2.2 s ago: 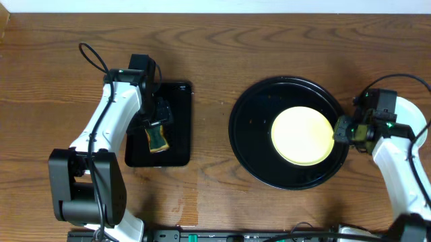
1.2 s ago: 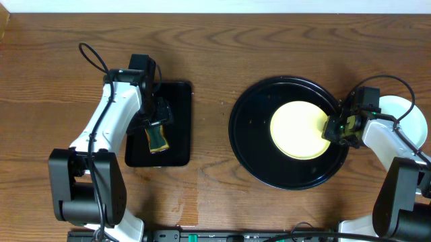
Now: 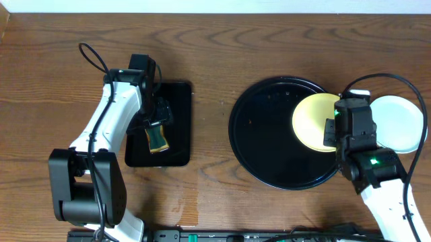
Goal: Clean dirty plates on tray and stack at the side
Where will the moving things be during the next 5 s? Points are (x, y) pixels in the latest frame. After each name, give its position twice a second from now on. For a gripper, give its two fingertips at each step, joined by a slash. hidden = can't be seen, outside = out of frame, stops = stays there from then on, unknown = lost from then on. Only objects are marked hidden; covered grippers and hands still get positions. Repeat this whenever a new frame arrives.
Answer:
yellow plate: (324, 122) (325, 122) (324, 122) (320, 119) (315, 114) (309, 110) (305, 109) stops
robot's right gripper: (347, 120)/(347, 120) (358, 109)/(369, 114) (353, 115)/(361, 117) (356, 121)/(356, 121) (365, 106)/(365, 106) (339, 99)/(339, 99) (322, 103)/(322, 103) stops

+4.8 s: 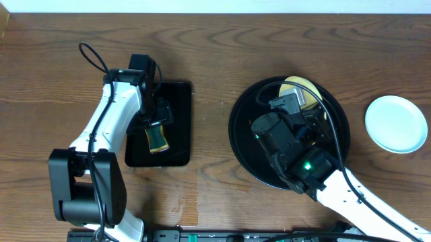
yellow plate: (302, 110) (303, 111) (340, 108) (379, 107) (391, 118) (396, 123) stops
robot's right gripper: (321, 103)/(321, 103) (321, 103)/(321, 103) (351, 103)/(351, 103) (427, 135)/(427, 135) (423, 130)/(427, 145) (371, 86)/(388, 104) (306, 116)/(331, 119) (310, 122)/(340, 125) (312, 131)/(349, 120) (308, 146)/(346, 136) (292, 148)/(326, 134)

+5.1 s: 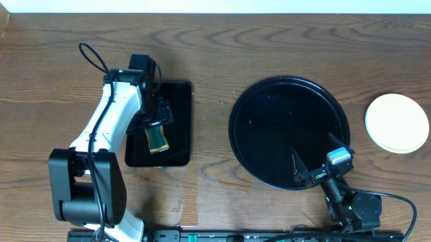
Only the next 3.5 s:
robot's left gripper: (139, 130)/(165, 123) (139, 130)/(165, 123) (140, 125)/(167, 119) (120, 123)/(147, 117) (116, 140)/(142, 133) stops

